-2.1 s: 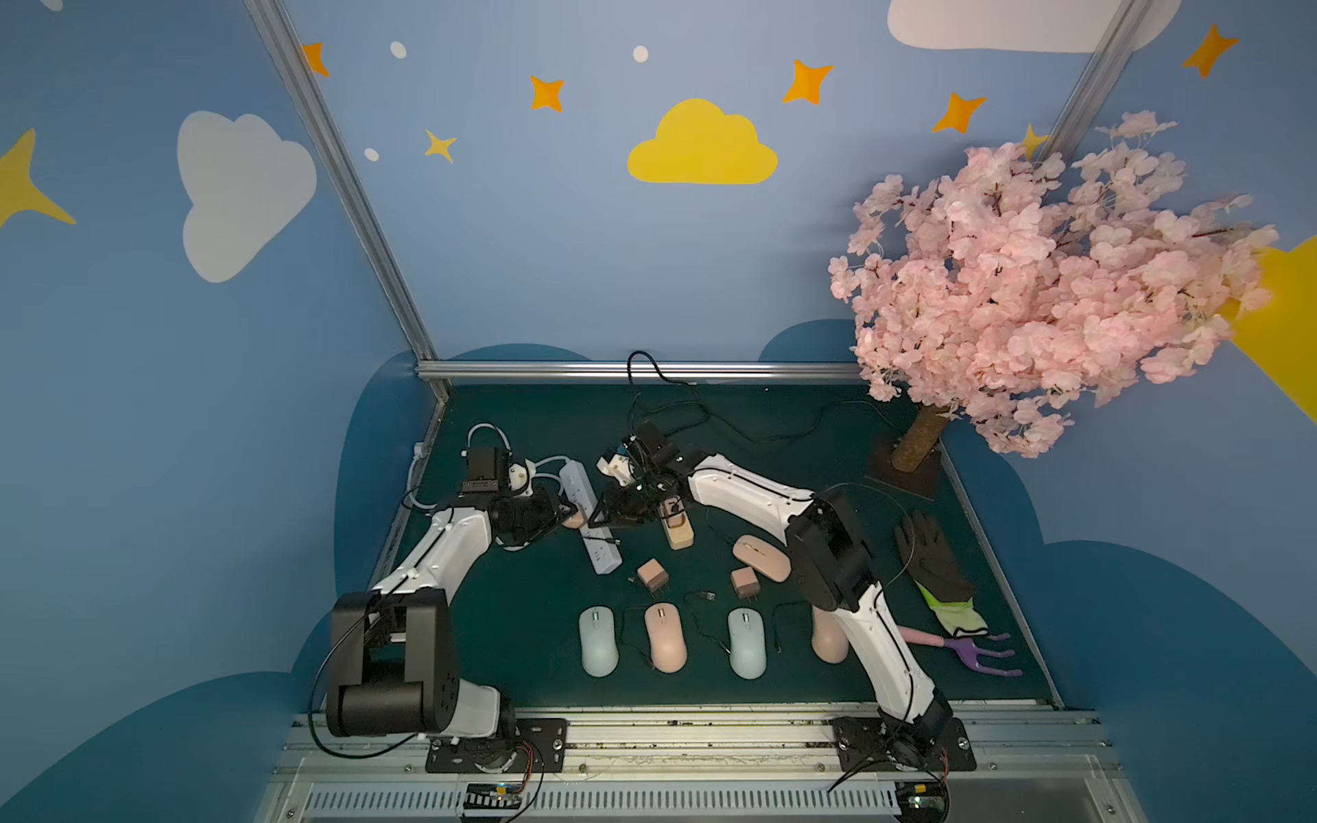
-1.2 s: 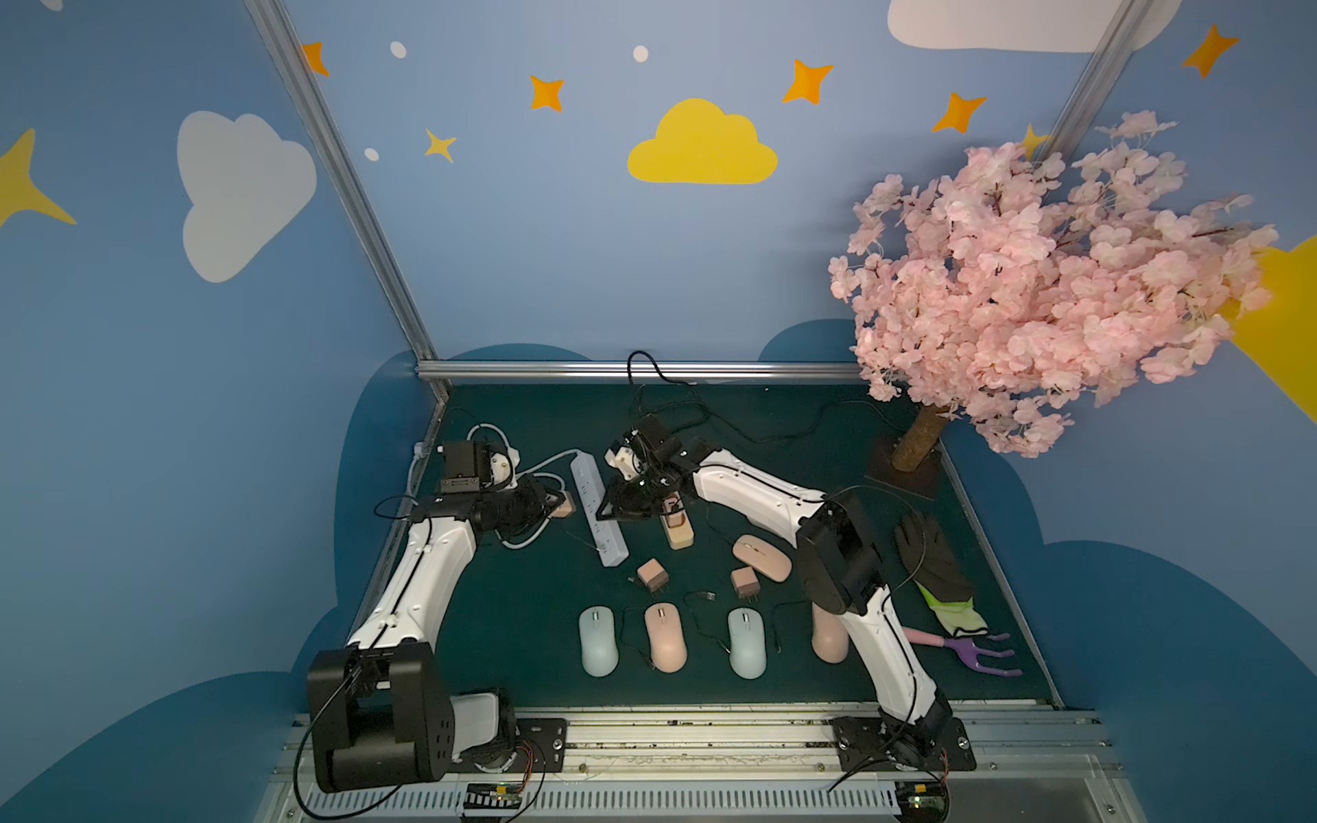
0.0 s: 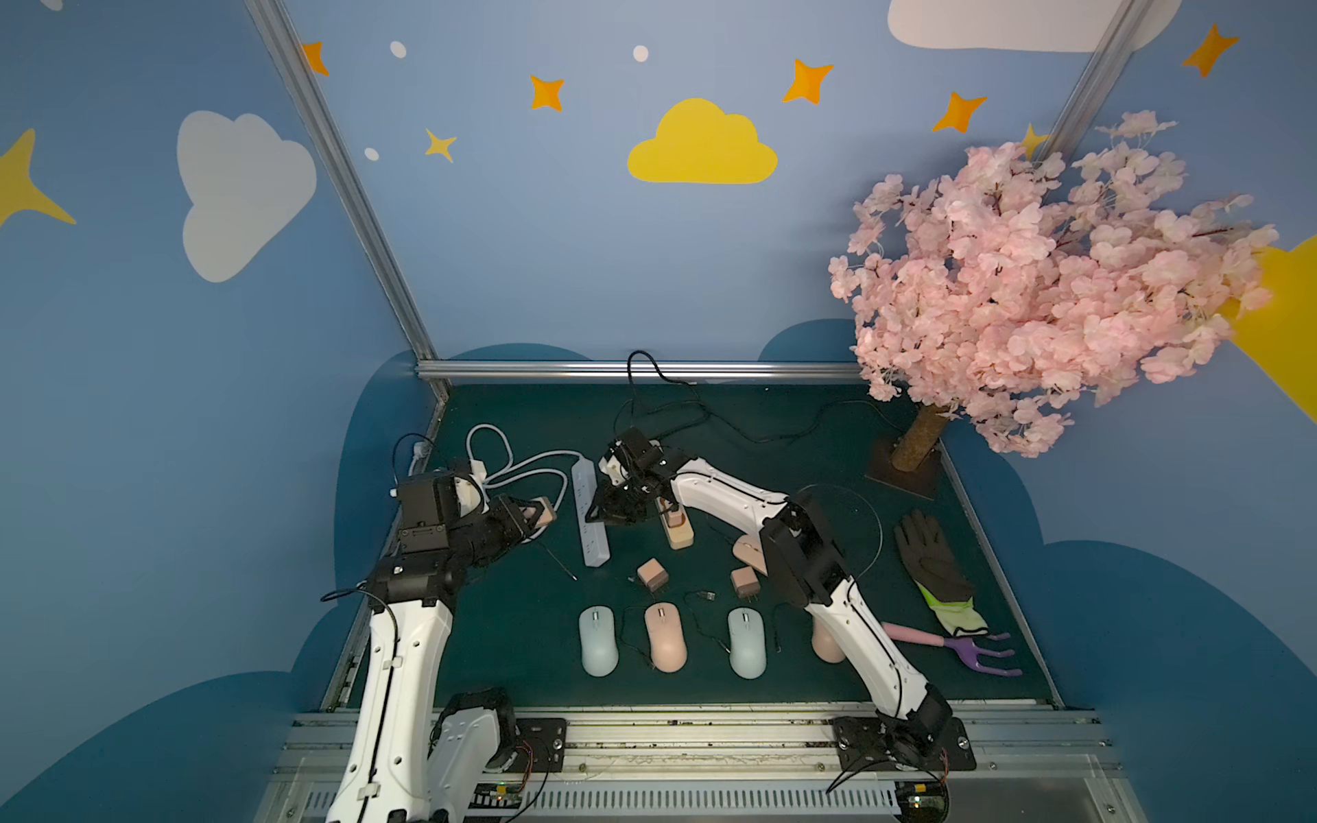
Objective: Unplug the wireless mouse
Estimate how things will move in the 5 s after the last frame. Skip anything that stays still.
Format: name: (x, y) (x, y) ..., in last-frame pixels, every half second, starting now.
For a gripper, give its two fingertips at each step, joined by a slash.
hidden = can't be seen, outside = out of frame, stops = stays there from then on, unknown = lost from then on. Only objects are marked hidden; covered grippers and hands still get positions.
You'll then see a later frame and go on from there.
pink cube charger: (539, 514) (554, 514) (621, 519) (680, 532) (691, 537) (691, 536) (691, 533) (696, 529) (696, 529) (701, 531) (697, 542)
robot's left gripper: (531, 516)/(540, 509) (546, 517)/(554, 511) (614, 517)/(623, 515) (677, 528)/(685, 529) (685, 533)/(693, 534) (686, 533)/(694, 534) (682, 533)/(696, 535) (657, 530)/(671, 535) (665, 532)/(668, 533) (662, 531)/(662, 531) (609, 526)/(609, 526)
robot's right gripper: (586, 519)/(598, 521) (591, 508)/(620, 507) (678, 517)/(707, 495) (732, 557)/(754, 506) (701, 568)/(714, 515) (684, 550)/(693, 516) (683, 547)/(690, 520) (691, 540)/(700, 513) (691, 540)/(700, 514) (691, 540)/(700, 513) (709, 555)/(720, 532)

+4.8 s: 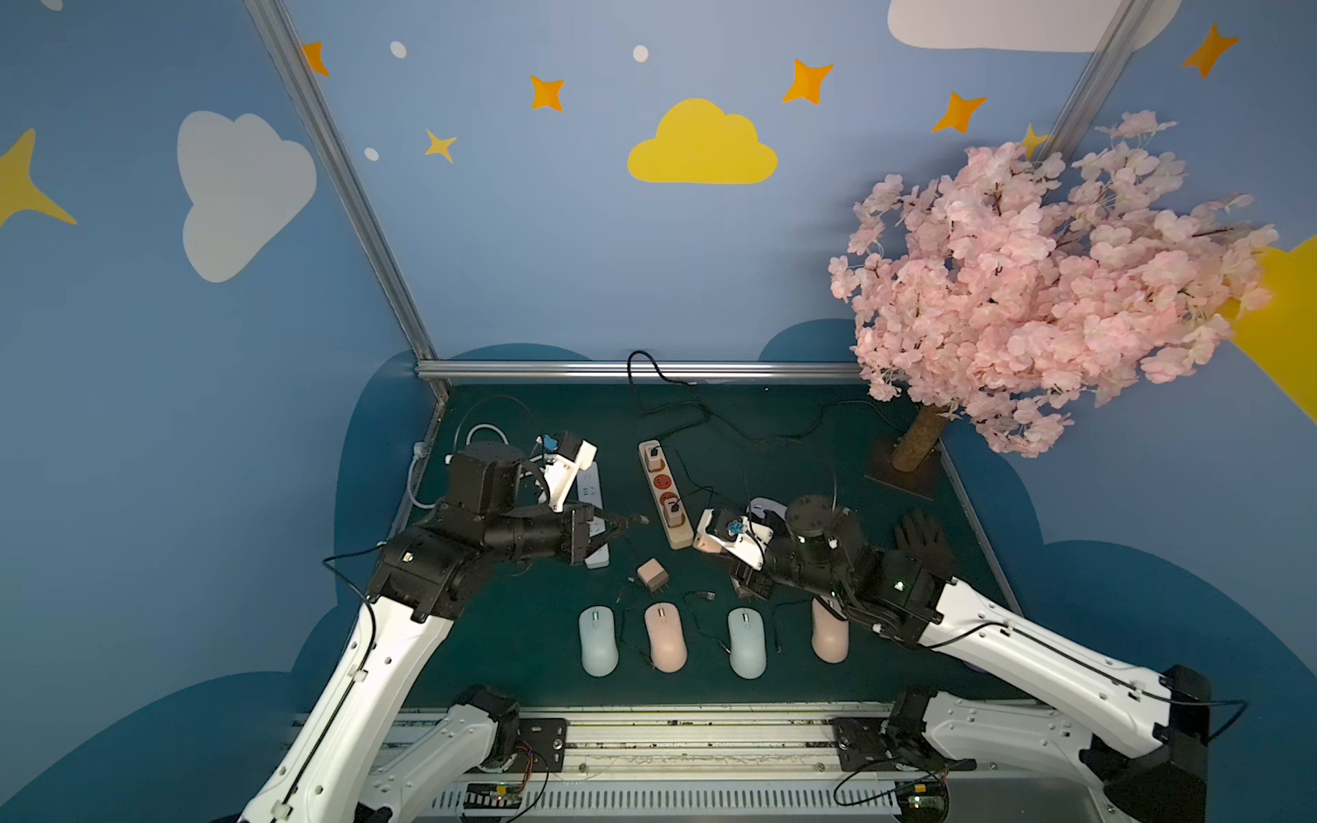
pink cube charger: (710, 535) (677, 551) (621, 568) (598, 577) stops
robot's left gripper: (623, 525)/(624, 525) (565, 540)/(566, 540) (522, 568)/(522, 568) (515, 575)/(515, 575) (513, 580)/(513, 580) (518, 596)/(518, 596) (547, 622)/(547, 622) (554, 617)/(555, 617) (546, 623)/(575, 609) (557, 574)/(591, 561) (620, 560)/(650, 557)
robot's right gripper: (706, 552)/(715, 527) (665, 572)/(678, 554) (590, 578)/(605, 563) (592, 585)/(607, 572) (589, 587)/(606, 572) (598, 587)/(619, 568) (673, 558)/(697, 539) (712, 563)/(738, 547) (715, 556)/(743, 541) (737, 551)/(767, 540) (753, 557)/(781, 550)

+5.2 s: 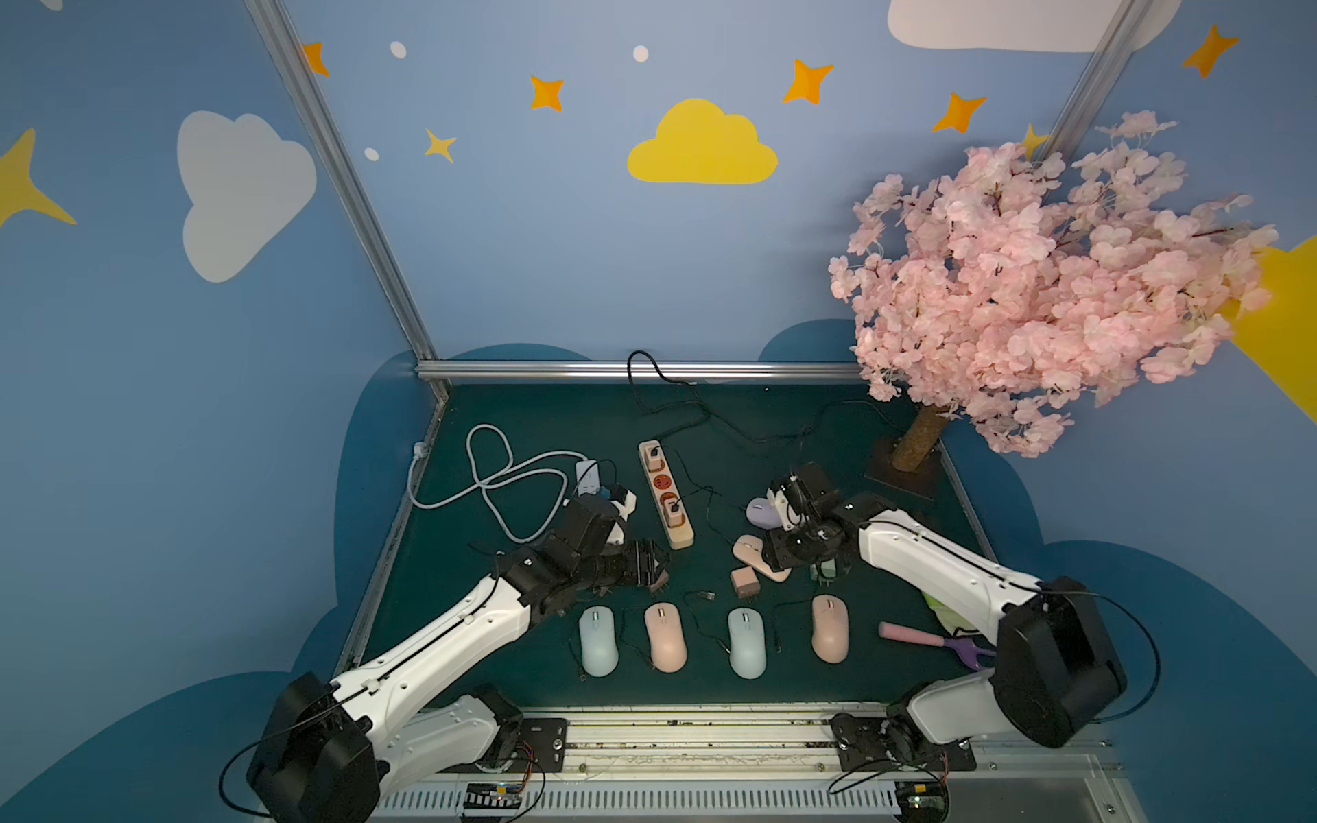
robot's left gripper: (639, 559)/(669, 559) (640, 558)/(666, 554) (638, 554)/(661, 549) (637, 554)/(660, 548) (613, 535)/(641, 530) (649, 533)/(675, 528) (703, 533)/(729, 532) (721, 522)/(741, 521) (723, 515)/(737, 513) (730, 514)/(731, 514) (726, 514)/(726, 514)
robot's right gripper: (764, 556)/(792, 550) (756, 566)/(786, 550) (756, 570)/(781, 549) (756, 562)/(774, 546) (753, 553)/(774, 537) (745, 567)/(768, 554) (735, 571)/(756, 557) stops

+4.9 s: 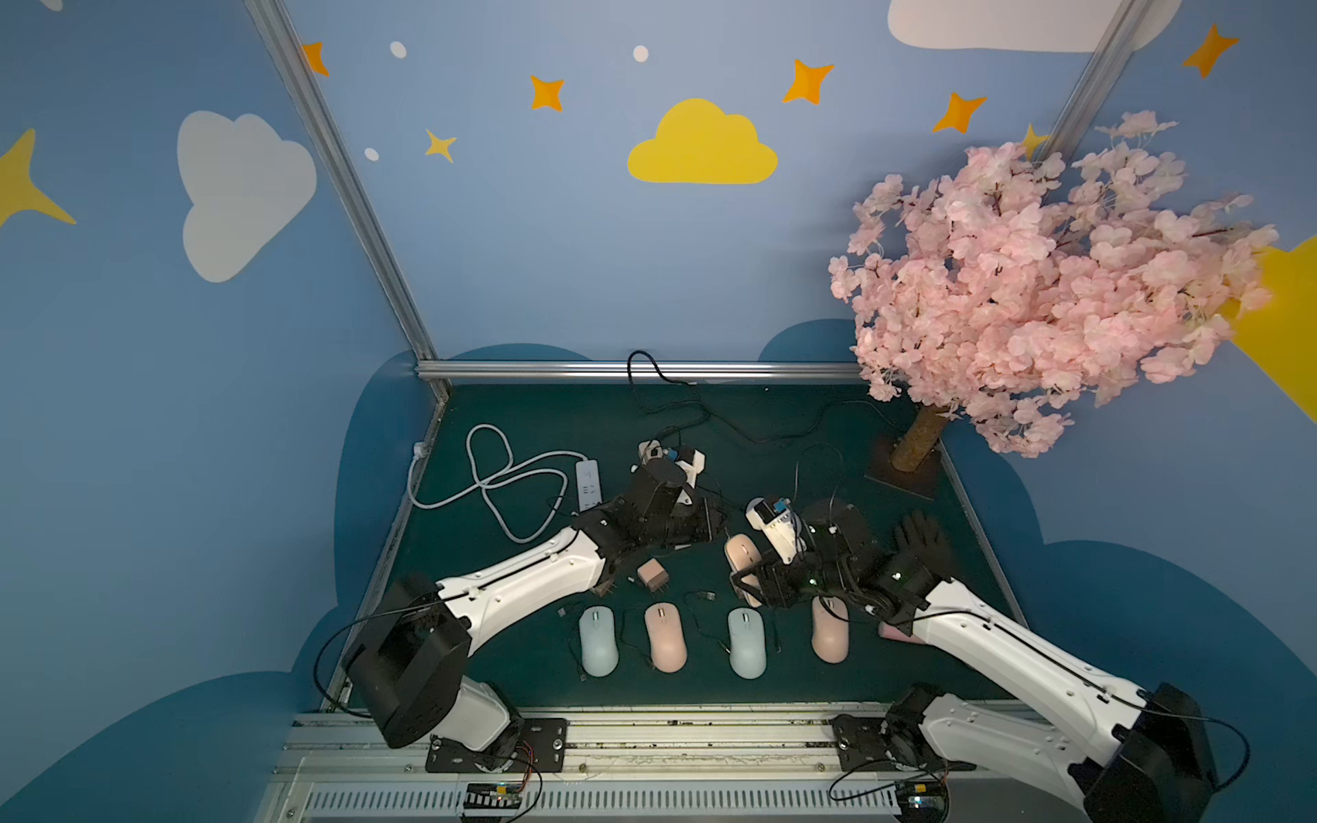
pink wireless mouse: (745, 568) (737, 558) (743, 578) (751, 558) (740, 544) (722, 533) stops
robot's left gripper: (729, 514)/(729, 514) (715, 505)/(715, 505) (699, 479)/(699, 479) (680, 521)/(680, 521) (658, 564)/(658, 564) (652, 565)/(652, 565) (651, 566)/(651, 566) (645, 571)/(647, 570) (619, 547)/(656, 547) (645, 505)/(687, 501) (659, 505)/(689, 500)
robot's right gripper: (736, 578)/(755, 562) (725, 570)/(743, 553) (733, 589)/(753, 573) (739, 564)/(764, 555) (728, 550)/(755, 544) (708, 538)/(734, 533) (704, 537)/(729, 532) (703, 539)/(733, 534) (721, 537)/(755, 532) (769, 555)/(805, 555) (785, 553)/(821, 553)

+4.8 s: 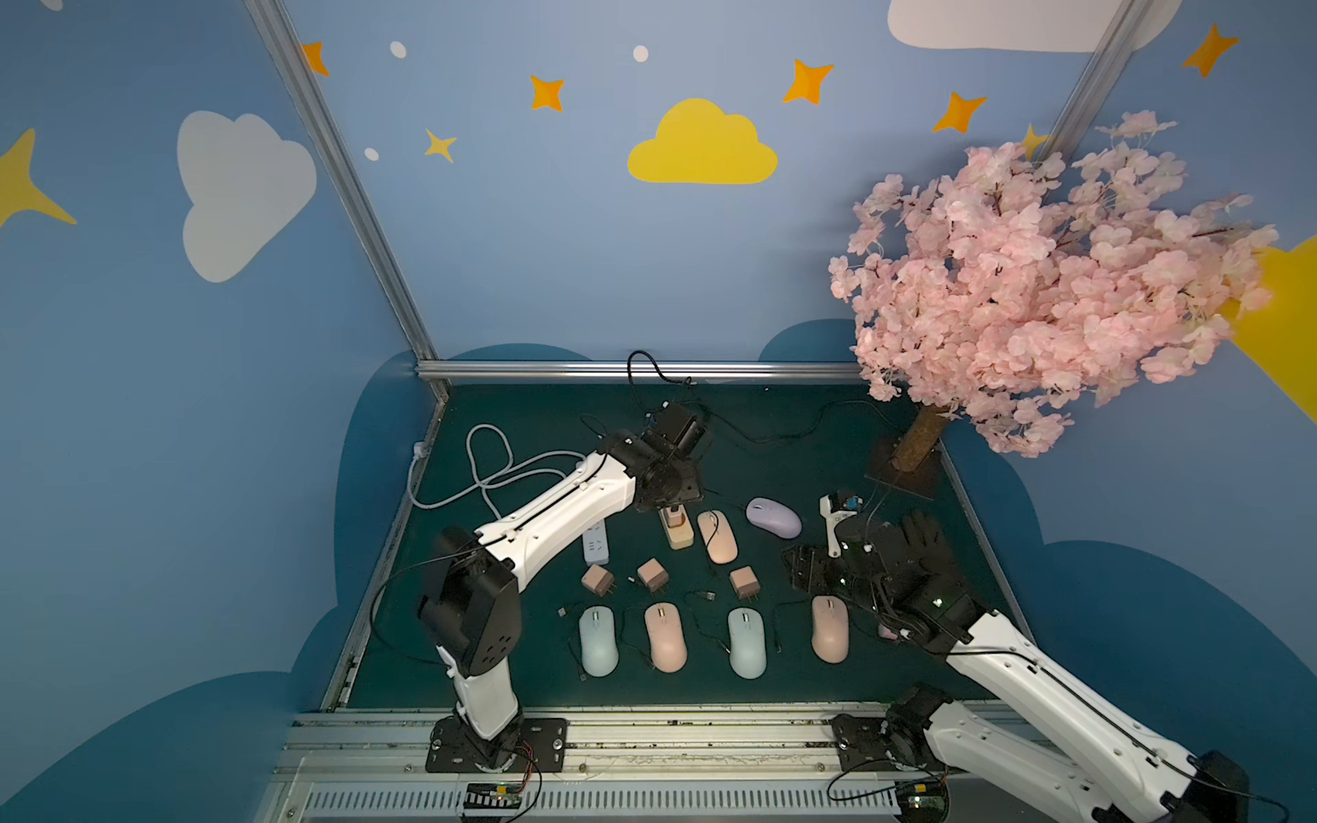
pink cube charger: (671, 508) (671, 508) (671, 508) (667, 506) (650, 508) (638, 510) stops
robot's left gripper: (658, 496)/(691, 489) (660, 513)/(685, 509) (662, 516)/(679, 514) (662, 517)/(674, 516) (647, 520)/(659, 519) (640, 523)/(649, 518) stops
robot's right gripper: (785, 552)/(821, 553) (785, 553)/(821, 553) (783, 554)/(820, 554) (781, 555)/(818, 555) (746, 553)/(779, 551) (690, 529)/(719, 530) (664, 520)/(686, 523) (660, 524)/(675, 527) stops

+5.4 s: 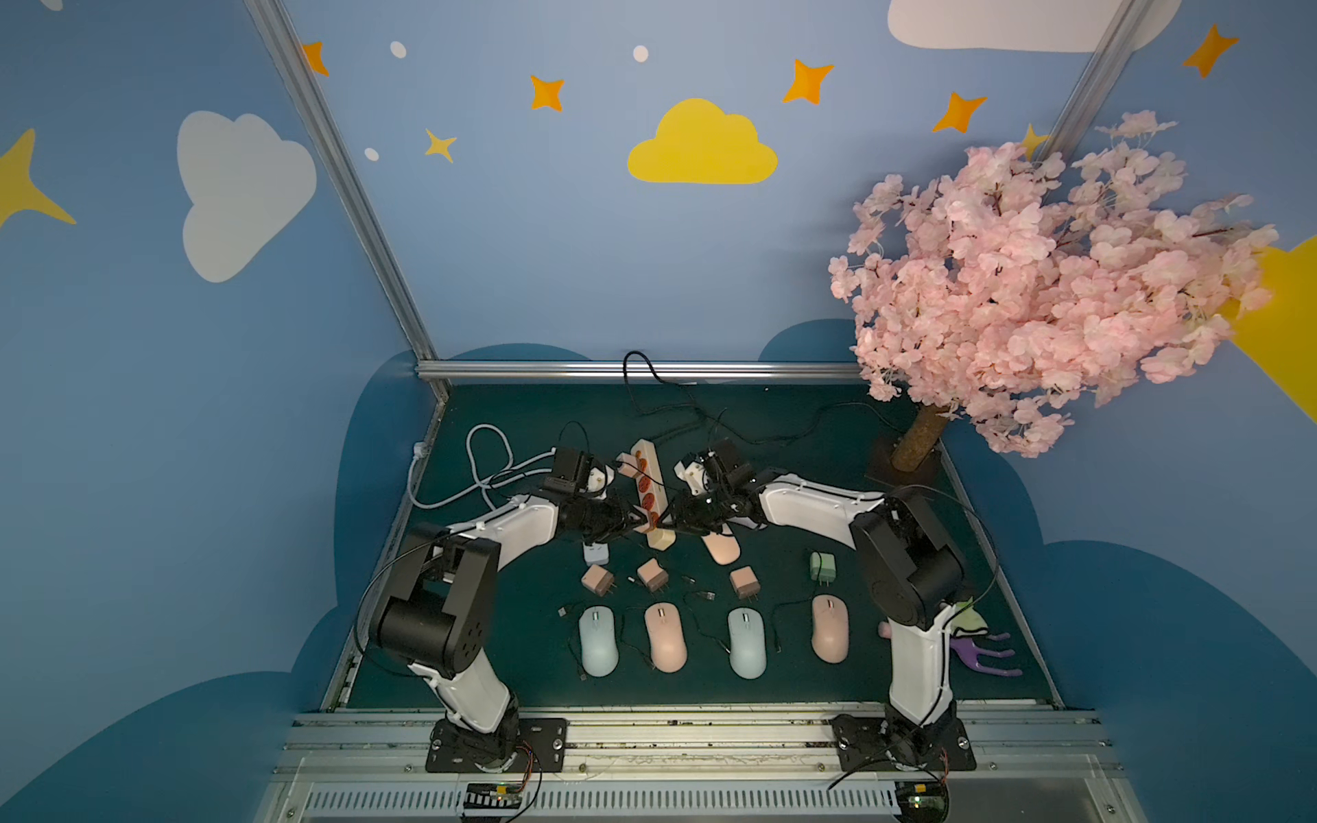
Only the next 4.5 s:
pink cube charger: (634, 514) (634, 502) (634, 486) (619, 488) (613, 502) (630, 514) (664, 520) (698, 518) stops
robot's left gripper: (636, 526)/(644, 520) (634, 526)/(641, 520) (630, 495)/(639, 490) (617, 496)/(626, 492) (608, 509)/(618, 506) (628, 521)/(637, 519) (676, 525)/(685, 526) (692, 523)/(701, 524) stops
robot's right gripper: (662, 523)/(672, 525) (660, 522)/(670, 524) (670, 522)/(680, 524) (661, 522)/(671, 524) (651, 516)/(666, 519) (687, 508)/(709, 506) (752, 504)/(785, 486) (730, 546)/(747, 498) (700, 540)/(709, 502) (696, 534)/(702, 509)

